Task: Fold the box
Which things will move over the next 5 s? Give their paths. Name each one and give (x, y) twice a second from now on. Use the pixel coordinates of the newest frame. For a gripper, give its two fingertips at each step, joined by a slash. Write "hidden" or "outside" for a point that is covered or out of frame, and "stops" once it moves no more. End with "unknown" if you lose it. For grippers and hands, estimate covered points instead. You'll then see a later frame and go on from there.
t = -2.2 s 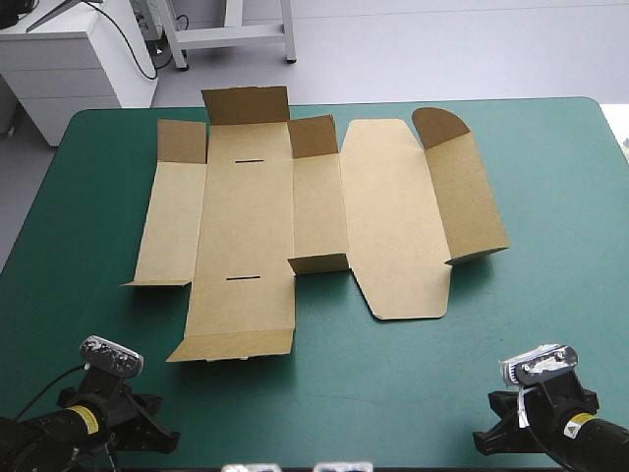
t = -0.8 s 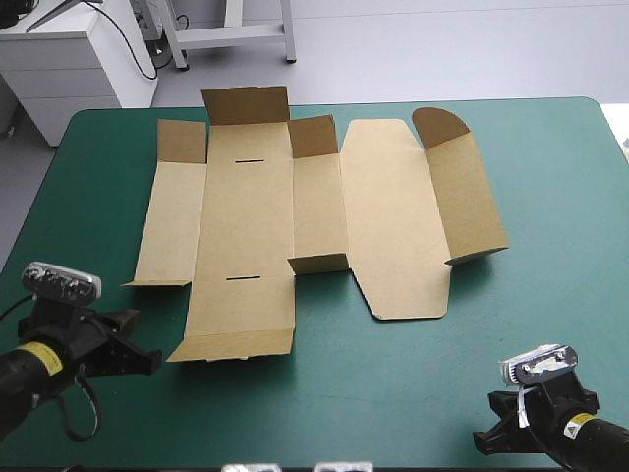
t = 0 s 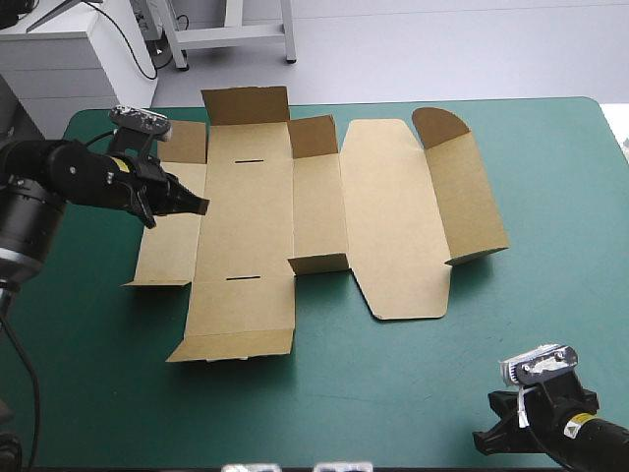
brown cardboard box: (311, 218) (311, 218) (311, 218) (311, 218) (312, 218) (320, 216) (344, 210) (367, 228) (369, 274) (366, 294) (358, 301)
left gripper: (170, 184)/(173, 190) (121, 186)/(123, 190) (117, 204)/(118, 210) (147, 222)/(136, 234) (171, 231)/(155, 245) (187, 235)/(185, 240) (206, 218)/(204, 223) (235, 194)/(231, 196) (270, 178)/(267, 173) (288, 177)/(284, 169) (290, 182)/(287, 174)

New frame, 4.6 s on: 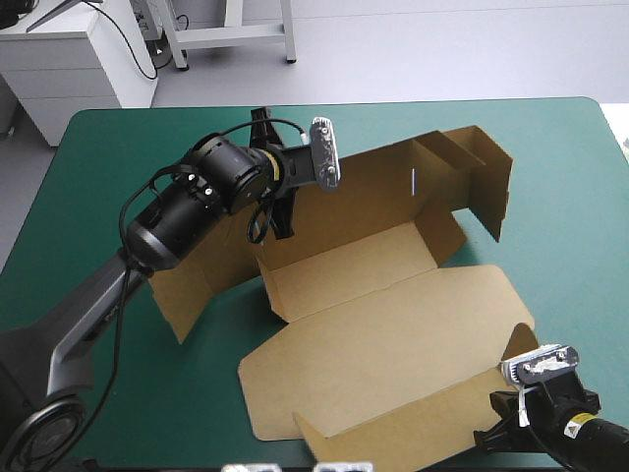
brown cardboard box: (366, 297) (357, 302) (348, 308) (337, 310) (342, 311) (341, 309) (338, 306) (335, 304) (328, 303) (323, 302) (322, 302)
left gripper: (290, 177)/(286, 169) (291, 184)/(288, 175) (291, 190)/(290, 180) (288, 197)/(287, 187) (293, 195)/(292, 185) (293, 192)/(292, 182) (291, 189)/(290, 179) (290, 187)/(289, 176) stops
right gripper: (491, 399)/(497, 395) (492, 396)/(498, 391) (493, 392)/(499, 388) (492, 379)/(497, 374) (510, 309)/(516, 303) (496, 245)/(502, 240) (476, 183)/(481, 179) (456, 138)/(461, 136) (441, 166)/(446, 164) (441, 198)/(446, 195) (433, 218)/(442, 211)

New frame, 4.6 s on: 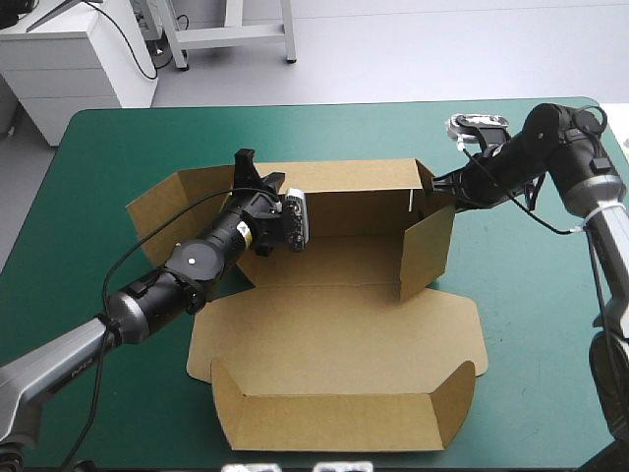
brown cardboard box: (322, 302) (322, 302) (322, 302) (325, 303) (334, 307) (343, 313) (349, 320) (349, 320) (349, 320) (352, 320) (361, 320)
left gripper: (285, 185)/(284, 175) (286, 185)/(286, 175) (288, 185)/(287, 175) (292, 186)/(291, 176) (300, 191)/(299, 180) (319, 203)/(319, 184) (344, 215)/(343, 188) (313, 198)/(310, 188) (213, 179)/(211, 170) (143, 172)/(142, 163) (135, 186)/(133, 179)
right gripper: (442, 206)/(447, 204) (430, 221)/(441, 214) (417, 236)/(435, 224) (411, 240)/(431, 227) (417, 224)/(432, 216) (419, 214)/(430, 209) (416, 214)/(427, 209) (416, 214)/(427, 209) (416, 214)/(427, 209) (420, 215)/(431, 210) (432, 215)/(443, 211)

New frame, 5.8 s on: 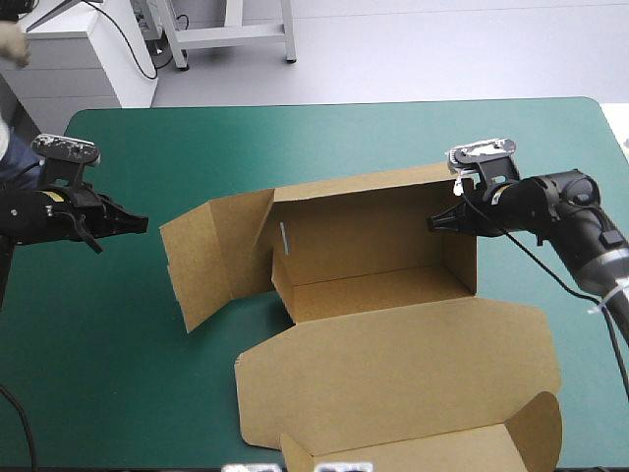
brown cardboard box: (375, 321) (378, 316) (378, 314) (378, 313) (377, 312) (378, 310) (378, 308) (378, 307) (378, 309) (380, 312) (385, 310)
right gripper: (453, 216)/(465, 213) (443, 205)/(455, 202) (435, 198)/(457, 193) (426, 192)/(463, 185) (419, 188)/(468, 178) (432, 211)/(460, 205) (442, 229)/(453, 226) (442, 229)/(453, 226) (434, 229)/(459, 224) (427, 225)/(467, 217) (441, 214)/(469, 209)

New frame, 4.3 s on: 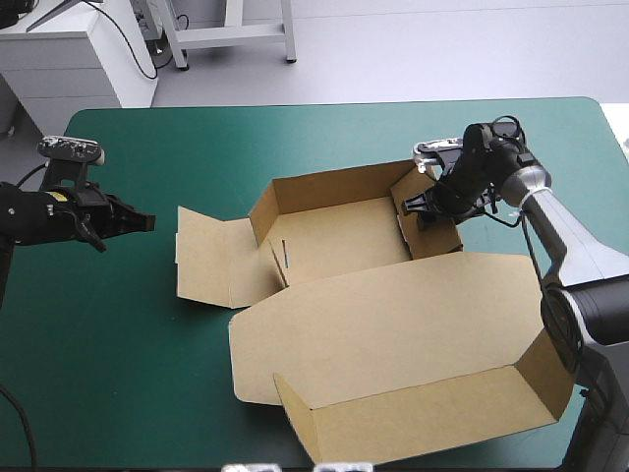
brown cardboard box: (377, 313) (383, 310) (388, 308) (394, 301) (404, 283) (408, 278) (403, 274) (393, 269) (380, 267) (364, 265) (348, 264)
left gripper: (133, 211)/(130, 206) (129, 211)/(126, 206) (125, 211)/(122, 206) (136, 209)/(133, 203) (172, 203)/(170, 197) (213, 196)/(212, 189) (242, 187)/(241, 180) (260, 179)/(259, 179) (263, 174)/(259, 185) (255, 172)/(248, 181) (247, 170)/(237, 176)
right gripper: (422, 229)/(467, 220) (435, 219)/(468, 212) (449, 208)/(470, 204) (466, 194)/(479, 191) (489, 172)/(501, 168) (488, 166)/(499, 162) (468, 163)/(480, 159) (453, 156)/(465, 153) (443, 155)/(455, 153) (434, 158)/(445, 156) (424, 161)/(436, 159)

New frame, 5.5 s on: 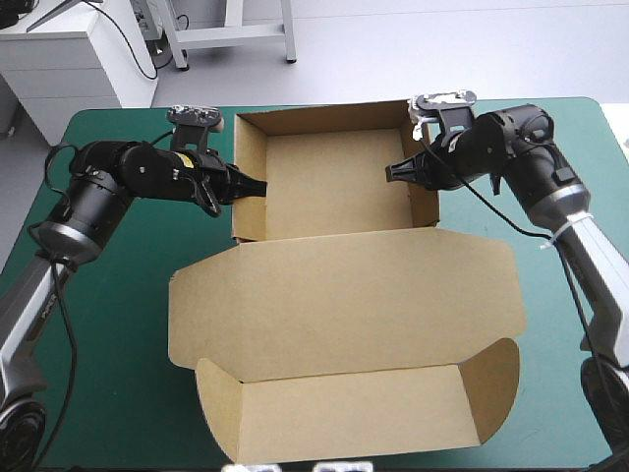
brown cardboard box: (346, 287) (356, 295) (354, 297) (348, 300) (339, 315) (335, 321) (344, 320) stops
left gripper: (251, 192)/(240, 196) (256, 211)/(247, 216) (254, 213)/(243, 217) (249, 218)/(236, 222) (248, 230)/(237, 232) (253, 238)/(242, 238) (262, 242)/(249, 242) (282, 244)/(237, 242) (228, 214)/(181, 206) (150, 261)/(98, 246) (131, 361)/(75, 345)
right gripper: (417, 185)/(429, 183) (418, 194)/(429, 192) (414, 192)/(426, 190) (411, 198)/(423, 196) (406, 224)/(418, 222) (408, 237)/(420, 235) (411, 238)/(425, 236) (393, 242)/(444, 234) (402, 224)/(453, 213) (399, 215)/(450, 205) (388, 228)/(438, 217)

